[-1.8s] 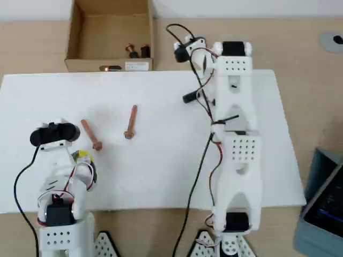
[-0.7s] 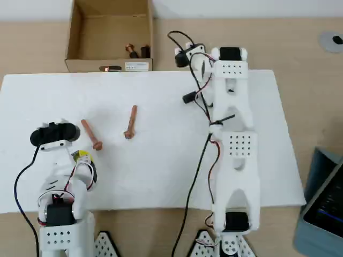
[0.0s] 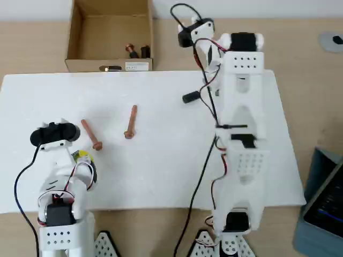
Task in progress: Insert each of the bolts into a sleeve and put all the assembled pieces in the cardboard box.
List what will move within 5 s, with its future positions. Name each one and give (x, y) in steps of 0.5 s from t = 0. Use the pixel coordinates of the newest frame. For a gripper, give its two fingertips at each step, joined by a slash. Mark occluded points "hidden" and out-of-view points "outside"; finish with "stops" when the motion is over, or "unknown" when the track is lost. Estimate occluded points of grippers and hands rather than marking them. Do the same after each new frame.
copper bolt: (92, 135) (92, 135) (92, 135) (92, 135) (92, 135) (92, 135) (91, 136) (89, 136) (82, 129) (80, 117) (76, 111)
left gripper: (77, 152)/(81, 152) (77, 152)/(81, 152) (76, 149)/(80, 149) (64, 134)/(71, 133) (69, 138)/(82, 135) (74, 141)/(92, 138) (79, 142)/(98, 139) (84, 141)/(96, 138) (81, 135)/(88, 132) (80, 123)/(84, 116) (77, 116)/(78, 108)
right gripper: (217, 94)/(229, 88) (228, 88)/(239, 86) (234, 102)/(246, 101) (237, 114)/(249, 114) (244, 115)/(256, 116) (250, 116)/(262, 117) stops

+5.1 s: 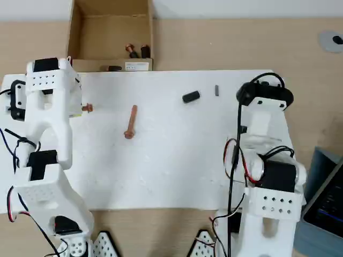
copper bolt: (74, 110) (75, 113) (75, 113) (75, 113) (75, 113) (75, 113) (75, 113) (75, 110) (72, 97) (69, 84) (71, 88)
left gripper: (76, 115)/(76, 107) (76, 118)/(79, 104) (71, 118)/(85, 100) (64, 118)/(89, 108) (62, 119)/(89, 126) (63, 112)/(87, 126) (69, 109)/(86, 122) (73, 104)/(85, 115) (70, 90)/(80, 97) (67, 76)/(76, 79) (66, 79)/(76, 79)
right gripper: (253, 116)/(265, 118) (253, 116)/(265, 118) (253, 116)/(265, 118) (253, 116)/(265, 118) (253, 116)/(265, 118) (253, 116)/(265, 118) (253, 116)/(265, 118) (253, 116)/(264, 118) (251, 117)/(263, 118) (250, 117)/(261, 118) (244, 121)/(256, 122)

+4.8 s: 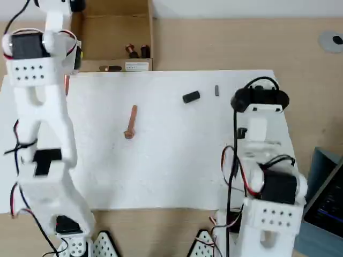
copper bolt: (68, 77) (75, 105) (83, 126) (94, 127) (117, 127) (127, 130) (131, 133) (138, 141) (145, 149) (144, 148) (151, 153)
black sleeve: hidden hidden hidden hidden (158, 144) (154, 147) (152, 149) (153, 150) stops
left gripper: (65, 67)/(73, 68) (69, 96)/(79, 95) (72, 118)/(84, 114) (79, 121)/(91, 114) (101, 121)/(114, 114) (110, 124)/(124, 117) (113, 126)/(127, 119) (122, 134)/(136, 129) (129, 141)/(144, 138) (125, 134)/(145, 133) (120, 131)/(138, 130)
right gripper: (249, 117)/(260, 118) (238, 127)/(250, 127) (215, 138)/(227, 135) (178, 146)/(190, 139) (155, 152)/(165, 142) (150, 154)/(160, 143) (147, 155)/(157, 144) (147, 156)/(157, 145) (146, 156)/(156, 146) stops

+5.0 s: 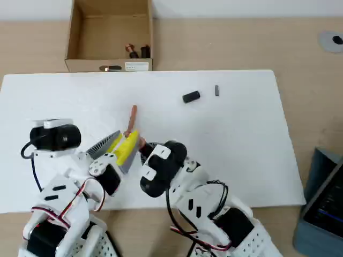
copper bolt: (151, 153) (179, 141) (194, 119) (192, 97) hidden hidden hidden hidden (116, 62) stops
black sleeve: (151, 152) hidden hidden hidden hidden hidden hidden (114, 68) stops
left gripper: (120, 131)/(138, 130) (93, 139)/(103, 138) (78, 147)/(83, 147) (80, 152)/(84, 152) stops
right gripper: (144, 157)/(154, 146) (170, 146)/(182, 137) (186, 124)/(198, 117) (175, 76)/(187, 71) (145, 35)/(155, 30) (120, 40)/(129, 33) (107, 45)/(123, 35) (111, 48)/(130, 37) (134, 59)/(150, 49) (161, 73)/(176, 61) (179, 87)/(191, 72)

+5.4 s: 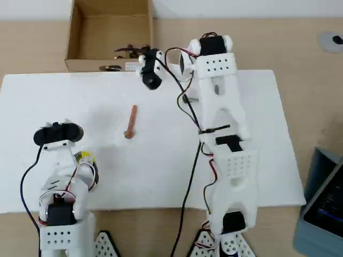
black sleeve: (191, 97) hidden hidden hidden hidden hidden (207, 98) hidden hidden hidden hidden
left gripper: (80, 152)/(84, 152) (80, 152)/(84, 152) (80, 152)/(84, 152) (80, 152)/(84, 152) (80, 152)/(85, 152) (81, 152)/(85, 152) (80, 150)/(85, 150) (74, 144)/(79, 144) (82, 140)/(92, 141) (105, 124)/(119, 122) (116, 123)/(133, 125)
right gripper: (190, 101)/(197, 80) (190, 105)/(194, 85) (191, 109)/(191, 89) (191, 107)/(192, 91) (191, 104)/(194, 92) (196, 101)/(203, 94) (210, 97)/(221, 94) (244, 94)/(256, 95) (255, 107)/(267, 109) (261, 111)/(272, 113) (262, 111)/(274, 113)

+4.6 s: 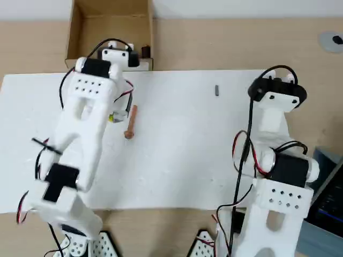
copper bolt: (131, 123) (131, 123) (131, 123) (131, 122) (126, 115) (98, 102) (71, 110) (67, 123) (69, 126) stops
left gripper: (110, 120)/(125, 118) (117, 124)/(135, 127) (122, 126)/(141, 133) (122, 127)/(134, 131) (122, 121)/(130, 122) (98, 109)/(105, 105) (77, 115)/(80, 106) (73, 121)/(72, 108) (75, 121)/(79, 99) (71, 121)/(84, 105) (62, 120)/(86, 120)

